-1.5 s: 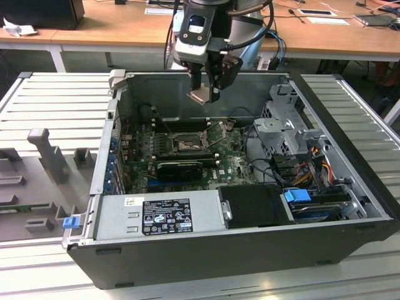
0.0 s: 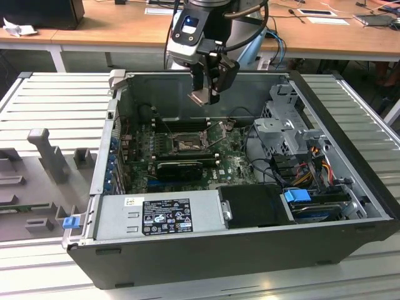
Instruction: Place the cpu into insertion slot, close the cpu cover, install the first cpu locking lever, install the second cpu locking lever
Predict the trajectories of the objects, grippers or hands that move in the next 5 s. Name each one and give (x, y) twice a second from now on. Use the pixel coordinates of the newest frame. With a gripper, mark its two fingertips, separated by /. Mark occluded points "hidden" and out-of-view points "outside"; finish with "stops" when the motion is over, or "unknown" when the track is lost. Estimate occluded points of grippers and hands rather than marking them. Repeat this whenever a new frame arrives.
square silver CPU: (202, 96) (202, 97) (202, 98) (202, 99) (203, 100) (203, 102) (203, 104) (203, 105) stops
gripper: (212, 104)/(199, 92) (212, 104)/(200, 93) (212, 106)/(200, 94) (212, 106)/(200, 95) (211, 108)/(201, 96) (211, 110)/(203, 98) (210, 113)/(202, 100) (209, 114)/(203, 101) stops

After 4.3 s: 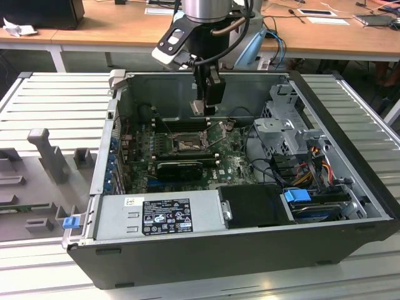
square silver CPU: (203, 107) (203, 107) (203, 108) (203, 109) (204, 109) (204, 111) (204, 112) (204, 112) (204, 114) stops
gripper: (208, 115)/(203, 102) (208, 116)/(203, 103) (208, 116)/(203, 103) (208, 117)/(203, 103) (207, 118)/(204, 105) (207, 120)/(204, 106) (207, 120)/(204, 107) (207, 121)/(204, 108) (206, 123)/(204, 109) stops

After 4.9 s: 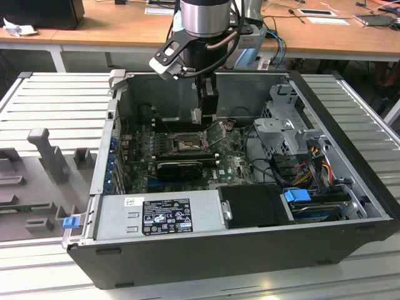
square silver CPU: (204, 116) (203, 118) (203, 120) (202, 123) (200, 126) (198, 128) (197, 132) (196, 135) (195, 136) (194, 137) (192, 137)
gripper: (206, 124)/(204, 111) (206, 125)/(204, 112) (205, 129)/(203, 115) (205, 131)/(203, 118) (204, 133)/(201, 120) (201, 136)/(198, 123) (198, 141)/(197, 127) (198, 144)/(196, 130) (197, 145)/(196, 131) (196, 144)/(195, 131) (194, 144)/(192, 131)

